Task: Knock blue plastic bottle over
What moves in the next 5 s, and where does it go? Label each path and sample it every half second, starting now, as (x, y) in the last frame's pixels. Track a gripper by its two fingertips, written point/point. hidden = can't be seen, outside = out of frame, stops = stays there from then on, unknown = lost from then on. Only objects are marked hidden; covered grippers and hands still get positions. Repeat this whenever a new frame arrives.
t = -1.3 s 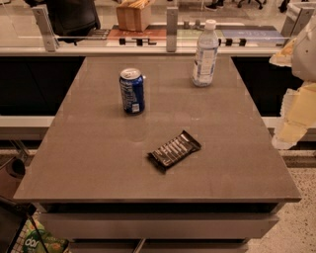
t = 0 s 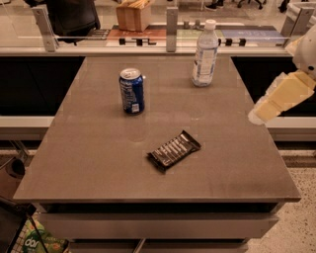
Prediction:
robot gripper: (253, 118)/(268, 95) (234, 106)/(251, 87) (221, 94)/(239, 79) (213, 84)/(231, 72) (208, 71)/(223, 60) (202, 68)/(217, 58) (195, 65)/(209, 55) (189, 62)/(205, 52) (186, 61)/(201, 50) (186, 63)/(199, 52) (190, 59)/(199, 53)

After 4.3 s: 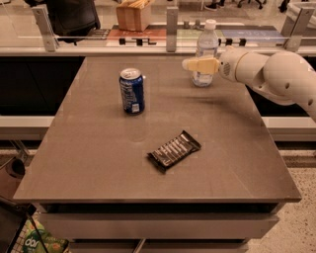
clear plastic water bottle with blue label: (205, 56) (203, 57) (202, 57) (201, 57) (200, 57) (204, 52) (210, 48) (215, 46) (218, 47) (215, 52) (208, 63)
robot gripper: (184, 64)/(199, 52) (189, 60)/(199, 53) (190, 59)/(198, 53) (190, 58)/(198, 53) (190, 58)/(197, 53) (194, 54)/(201, 48) (199, 51)/(205, 45) (204, 51)/(209, 44) (207, 53)/(211, 45) (205, 58)/(209, 51) (198, 67)/(202, 59)

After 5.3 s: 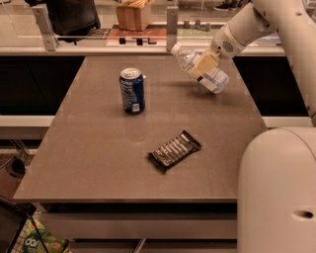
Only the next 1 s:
clear plastic water bottle with blue label: (202, 70) (193, 77) (192, 79)
robot gripper: (193, 74)/(197, 66) (184, 81)/(188, 73) (183, 82)/(188, 74)

